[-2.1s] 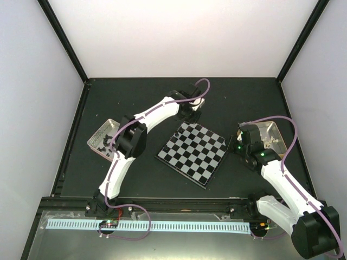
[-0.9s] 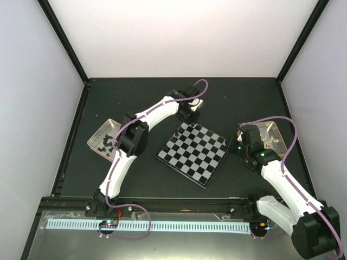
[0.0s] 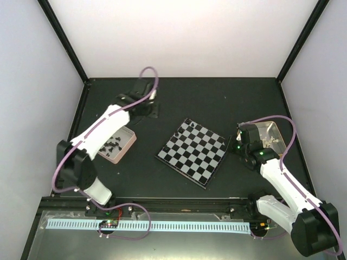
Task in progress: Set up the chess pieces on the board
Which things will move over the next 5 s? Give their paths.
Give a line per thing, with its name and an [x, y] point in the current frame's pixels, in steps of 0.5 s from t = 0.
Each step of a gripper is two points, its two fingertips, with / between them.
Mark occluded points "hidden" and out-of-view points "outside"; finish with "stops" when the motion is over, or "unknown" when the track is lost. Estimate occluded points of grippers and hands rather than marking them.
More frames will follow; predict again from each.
black chess pawn: [110, 144] hidden hidden hidden hidden hidden hidden hidden hidden [190, 129] [190, 129]
left gripper: [153, 116]/[158, 117] [117, 142]/[121, 141] [112, 147]/[117, 145] [110, 147]/[114, 146] [113, 143]/[116, 141] [129, 131]/[133, 129] [169, 129]/[172, 129] [188, 130]/[191, 130] [188, 129]/[191, 129] [188, 127]/[191, 128] [186, 123]/[190, 123]

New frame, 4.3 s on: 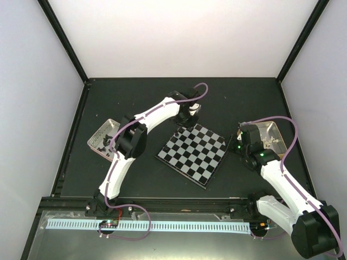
left gripper: [188, 128]/[191, 129] [186, 124]/[190, 125] [185, 120]/[189, 121] [164, 119]/[169, 119] [128, 135]/[133, 133] [117, 143]/[122, 141] [115, 145]/[119, 143] [122, 141]/[125, 139] [138, 140]/[141, 138] [168, 141]/[171, 140] [187, 138]/[191, 138]

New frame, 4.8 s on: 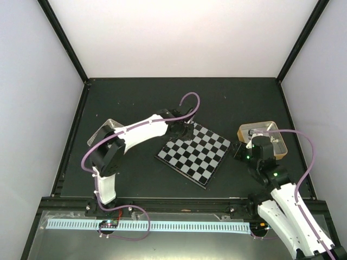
left gripper: [188, 139]/[191, 138] [187, 137]/[190, 137] [186, 135]/[190, 136] [185, 134]/[189, 134] [175, 133]/[179, 133] [160, 132]/[165, 132] [140, 134]/[146, 133] [126, 137]/[131, 135] [116, 139]/[121, 137] stops
right gripper: [232, 154]/[234, 144] [230, 153]/[232, 143] [228, 152]/[230, 142] [227, 151]/[229, 142] [225, 150]/[227, 141] [222, 149]/[225, 139] [219, 147]/[221, 138] stops

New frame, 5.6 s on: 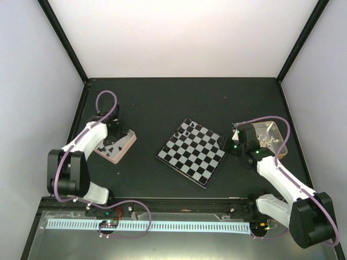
black chess piece: hidden [182, 141] [189, 143] [195, 144] [194, 140] [192, 133] hidden hidden hidden hidden [181, 130]
left gripper: [124, 135]/[126, 134] [170, 141]/[171, 138] [188, 145]/[189, 142] [194, 146]/[194, 144] [191, 146]/[191, 142] [174, 144]/[174, 134] [144, 136]/[146, 125] [143, 134]/[144, 123] [136, 137]/[138, 128] [129, 140]/[132, 134] [119, 143]/[124, 137]
right gripper: [217, 145]/[220, 138] [202, 139]/[204, 134] [196, 140]/[197, 135] [193, 142]/[194, 138] [193, 139]/[193, 136] [189, 135]/[190, 132] [181, 136]/[183, 134] [179, 134]/[182, 133] [181, 136]/[183, 132] [183, 138]/[184, 131] [185, 141]/[186, 134]

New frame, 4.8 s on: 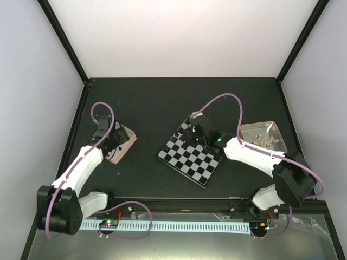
black chess piece: hidden hidden hidden hidden hidden hidden [155, 127] [161, 128] [162, 128] hidden hidden
left gripper: [125, 142]/[129, 137] [112, 145]/[118, 138] [108, 141]/[114, 134] [107, 141]/[112, 136] [112, 135]/[114, 132] [130, 128]/[131, 125] [154, 128]/[154, 125] [160, 129]/[160, 126] [158, 129]/[158, 126] [149, 132]/[148, 126] [140, 134]/[139, 126]
right gripper: [184, 139]/[184, 131] [187, 144]/[188, 137] [188, 145]/[189, 138] [188, 145]/[189, 138] [184, 145]/[185, 138] [173, 141]/[174, 135] [163, 134]/[165, 129] [160, 131]/[162, 127] [163, 133]/[164, 131] [173, 145]/[175, 144] [183, 157]/[186, 157]

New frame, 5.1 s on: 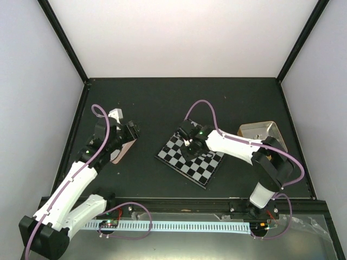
left gripper: [139, 134]/[138, 126] [140, 133]/[140, 124] [140, 132]/[139, 124] [140, 131]/[139, 123] [139, 131]/[138, 123] [138, 131]/[137, 122] [138, 131]/[137, 122] [137, 131]/[135, 122] [135, 131]/[133, 122] [124, 137]/[123, 129] [112, 145]/[117, 137]
right gripper: [184, 158]/[187, 159] [182, 155]/[185, 156] [179, 151]/[181, 153] [175, 148]/[178, 149] [171, 143]/[174, 144] [169, 142]/[171, 143] [168, 144]/[171, 144] [168, 143]/[172, 143] [167, 141]/[172, 141] [173, 142]/[178, 142] [179, 150]/[184, 150]

